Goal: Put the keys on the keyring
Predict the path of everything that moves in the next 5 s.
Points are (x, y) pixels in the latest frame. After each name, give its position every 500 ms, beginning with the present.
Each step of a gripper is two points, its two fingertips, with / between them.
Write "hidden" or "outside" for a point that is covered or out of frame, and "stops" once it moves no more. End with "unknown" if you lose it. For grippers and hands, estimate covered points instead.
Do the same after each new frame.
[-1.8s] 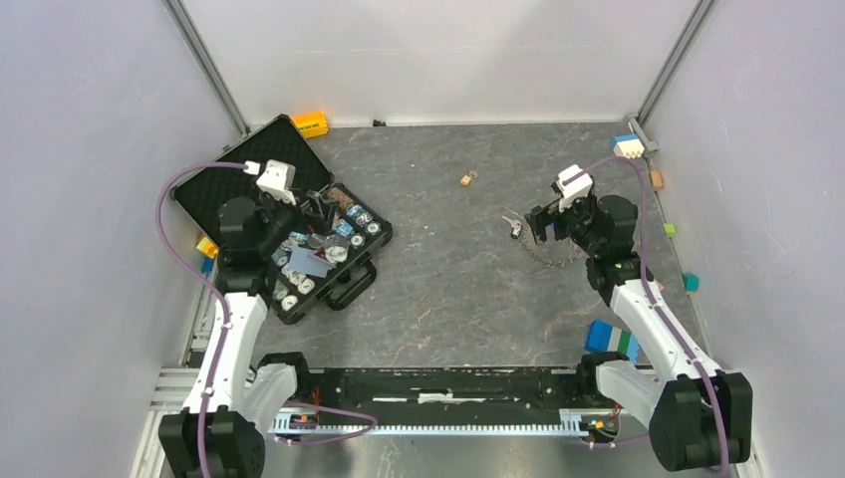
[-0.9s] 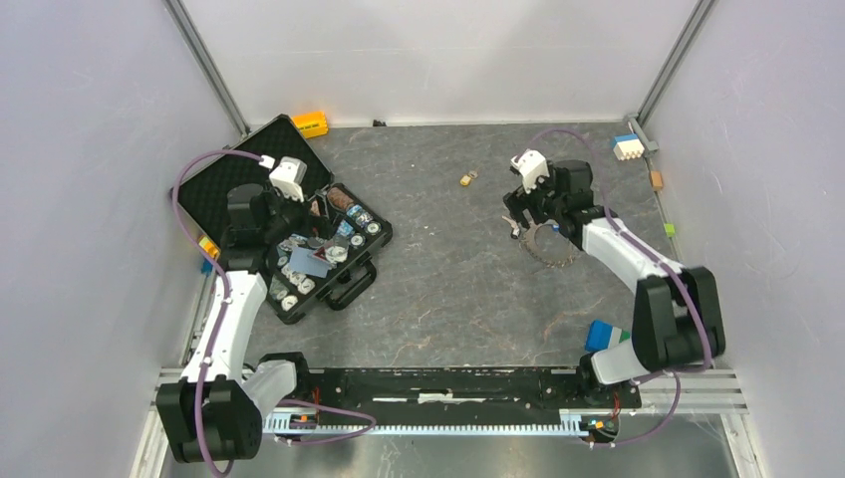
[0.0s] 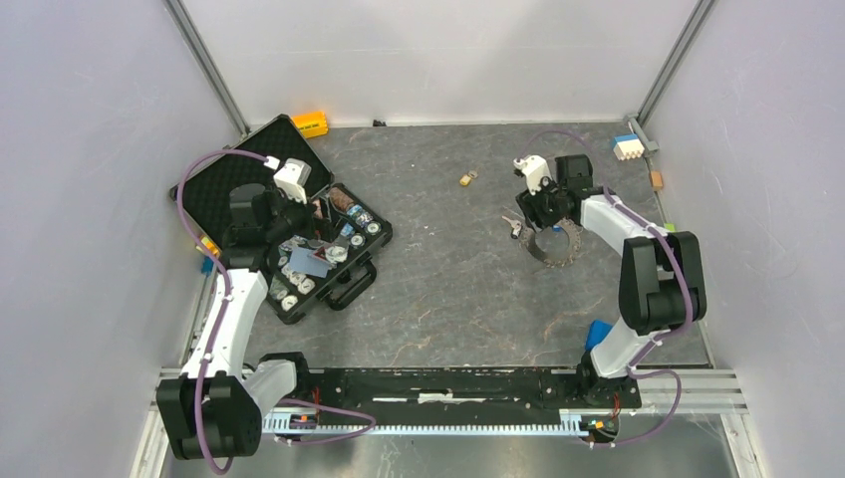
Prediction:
large metal keyring: (552, 242) (552, 242) (552, 242) (552, 242) (552, 242) (551, 242) (526, 244) (473, 255) (457, 270) (452, 275) (452, 275)
blue-tagged key: (556, 228) hidden hidden hidden (556, 228) (555, 230) hidden (462, 255) hidden hidden hidden
black-tagged key: (515, 228) hidden hidden hidden (515, 228) (515, 228) hidden hidden (479, 250) hidden hidden
robot's left gripper: (319, 207)/(348, 216) (322, 207)/(351, 217) (322, 208)/(351, 218) (321, 208)/(350, 218) (321, 208)/(350, 219) (322, 209)/(351, 220) (373, 220)/(390, 241) (437, 218)/(441, 235) (449, 236)/(451, 244) (387, 240)/(396, 254) (372, 236)/(384, 252)
robot's right gripper: (527, 223)/(541, 211) (526, 254)/(537, 239) (525, 247)/(532, 233) (527, 245)/(529, 237) (526, 241)/(527, 238) (524, 240)/(524, 240) (505, 236)/(505, 236) (484, 226)/(484, 226) (477, 232)/(477, 232) (471, 300)/(472, 279) (469, 300)/(471, 284)

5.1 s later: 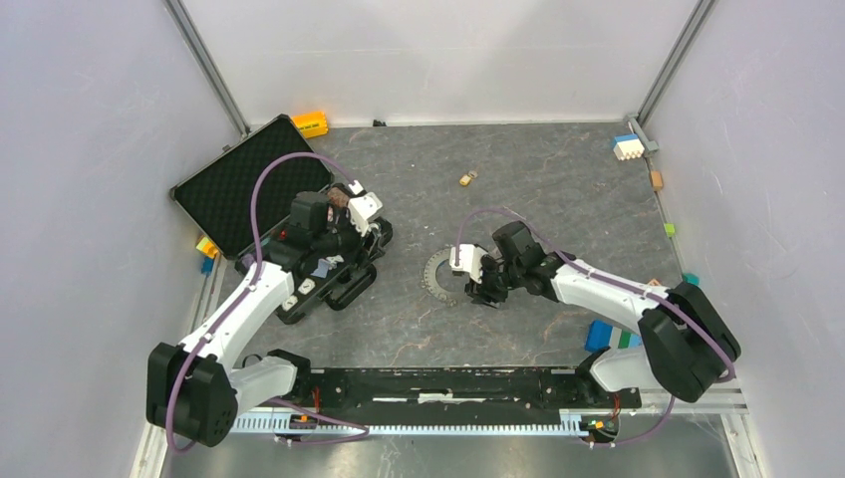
blue-tagged key: hidden hidden hidden hidden hidden hidden hidden (466, 269) hidden (446, 279) (448, 283)
robot's left gripper: (372, 237)/(385, 252) (373, 239)/(386, 254) (373, 240)/(386, 256) (373, 240)/(386, 256) (373, 240)/(386, 257) (373, 240)/(386, 257) (374, 241)/(387, 259) (410, 239)/(416, 258) (448, 250)/(448, 261) (450, 265)/(449, 269) (452, 261)/(452, 261)
robot's right gripper: (471, 301)/(473, 284) (480, 293)/(481, 281) (478, 303)/(479, 293) (476, 307)/(476, 297) (473, 302)/(475, 287) (473, 295)/(475, 288) (475, 287)/(475, 287) (469, 258)/(469, 258) (456, 260)/(456, 260) stops

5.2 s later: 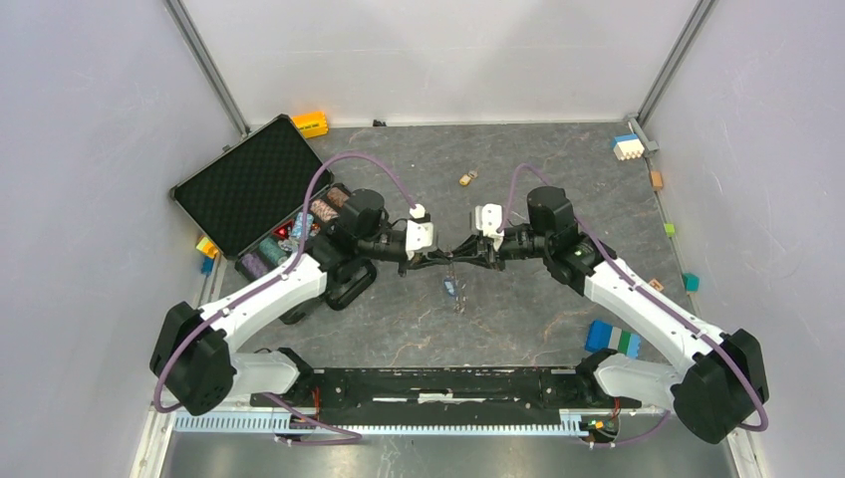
robot's left gripper: (451, 261)/(451, 261) (440, 256)/(440, 256) (438, 263)/(438, 263) (442, 264)/(442, 264) (438, 261)/(438, 263) (431, 256)/(431, 263) (440, 260)/(440, 263) stops

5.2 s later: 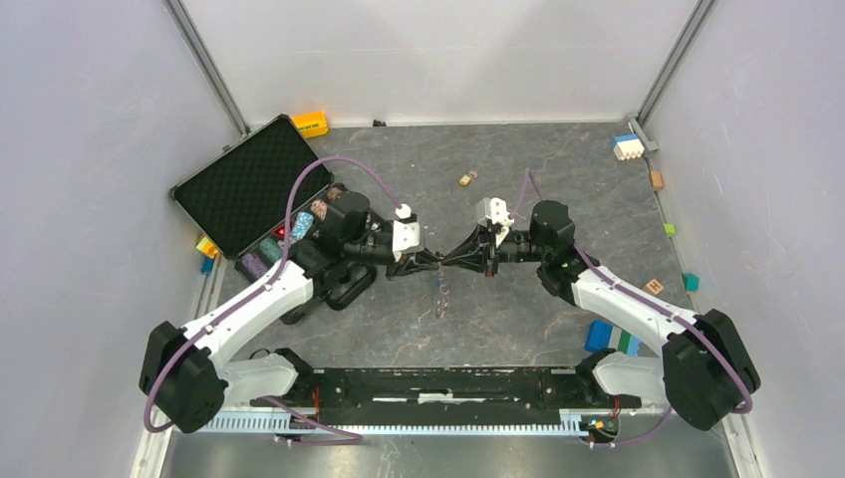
yellow-tagged key: (467, 178) (467, 178) (467, 178) (467, 178) (467, 178) hidden hidden hidden hidden hidden (506, 260)
blue-tagged key: (441, 288) hidden hidden hidden (426, 280) (418, 287) hidden (422, 290) stops
robot's left gripper: (439, 262)/(439, 266) (440, 260)/(440, 264) (440, 263)/(440, 263) (441, 262)/(441, 262) (432, 258)/(432, 258) (422, 267)/(422, 267) stops
robot's right gripper: (442, 260)/(442, 260) (441, 261)/(441, 261) (441, 260)/(441, 260) (441, 259)/(441, 259) (446, 269)/(447, 242) (452, 215)/(464, 192) (452, 190)/(464, 170) (463, 181)/(470, 168) (471, 177)/(471, 177) (487, 214)/(487, 214) (508, 258)/(508, 258)

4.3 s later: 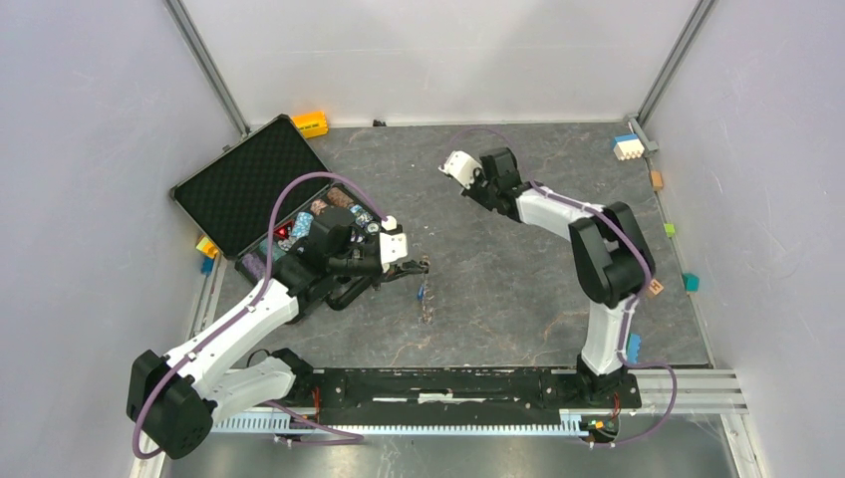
robot's right gripper: (482, 192)/(482, 192) (498, 248)/(498, 248) (524, 268)/(524, 267) (525, 275)/(534, 260) (514, 272)/(519, 259) (520, 274)/(518, 256) (517, 277)/(514, 263) (518, 276)/(516, 267) (516, 271)/(516, 270) (508, 271)/(508, 271) (492, 259)/(492, 259)

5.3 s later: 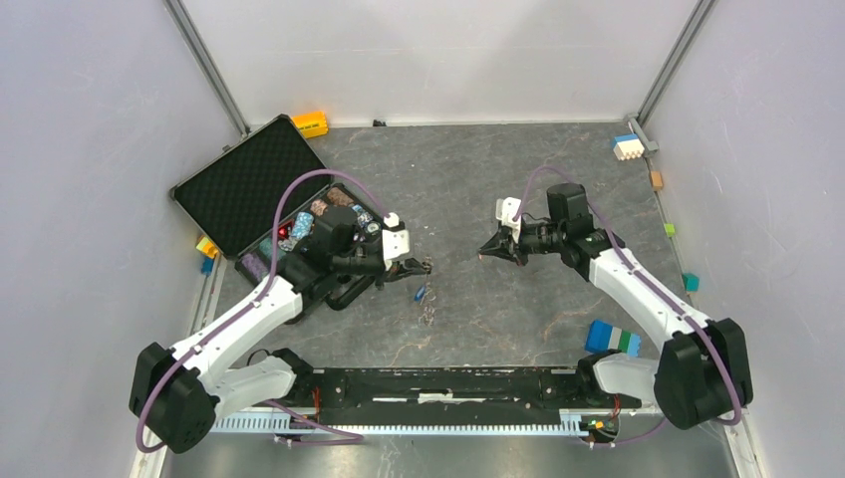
large metal keyring: (428, 293) (436, 267) (448, 258) (446, 261) (443, 264) (446, 267) (449, 270) stops
yellow-tagged key: (481, 256) (465, 242) (463, 244) (460, 247) (458, 249) (454, 253) stops
blue-tagged key: (421, 292) (426, 273) hidden hidden hidden (428, 262) stops
robot's left gripper: (426, 270)/(426, 270) (433, 245)/(433, 245) (441, 244)/(441, 244) (435, 249)/(435, 249) (437, 243)/(437, 243) (439, 243)/(439, 243) (443, 246)/(443, 246) stops
robot's right gripper: (479, 250)/(479, 250) (464, 234)/(464, 234) (464, 238)/(464, 238) (464, 240)/(464, 240) (459, 242)/(459, 242) (455, 244)/(455, 244) (448, 247)/(448, 247) stops

